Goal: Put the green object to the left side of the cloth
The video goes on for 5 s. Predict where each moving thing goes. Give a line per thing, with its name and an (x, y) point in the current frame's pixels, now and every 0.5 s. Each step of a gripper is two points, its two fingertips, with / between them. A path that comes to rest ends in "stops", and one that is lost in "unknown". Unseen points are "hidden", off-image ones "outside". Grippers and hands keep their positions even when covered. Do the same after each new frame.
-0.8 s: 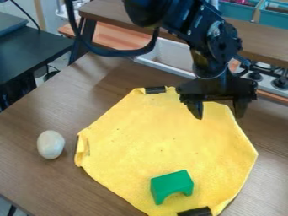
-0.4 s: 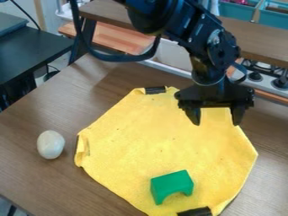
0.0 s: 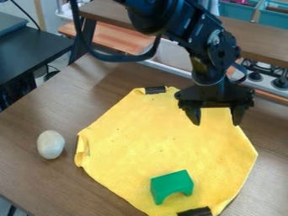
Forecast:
green arch block: (172, 186) (172, 186) (172, 186) (172, 186) (172, 186) (172, 186) (172, 186) (173, 189) (190, 178) (217, 170) (236, 177)
black robot gripper: (198, 125)/(236, 125) (194, 133)/(225, 141) (191, 140)/(214, 157) (181, 154)/(198, 177) (174, 164)/(189, 190) (172, 170)/(187, 197) (171, 178)/(184, 204) (172, 184)/(183, 207) (189, 176)/(201, 195) (212, 169)/(231, 185) (227, 176)/(253, 190)

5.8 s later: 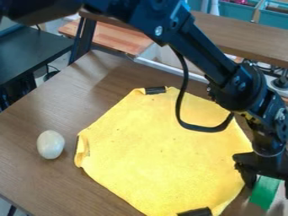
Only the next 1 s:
black robot gripper: (251, 188)/(286, 199) (240, 162)/(276, 176) (233, 146)/(269, 163)

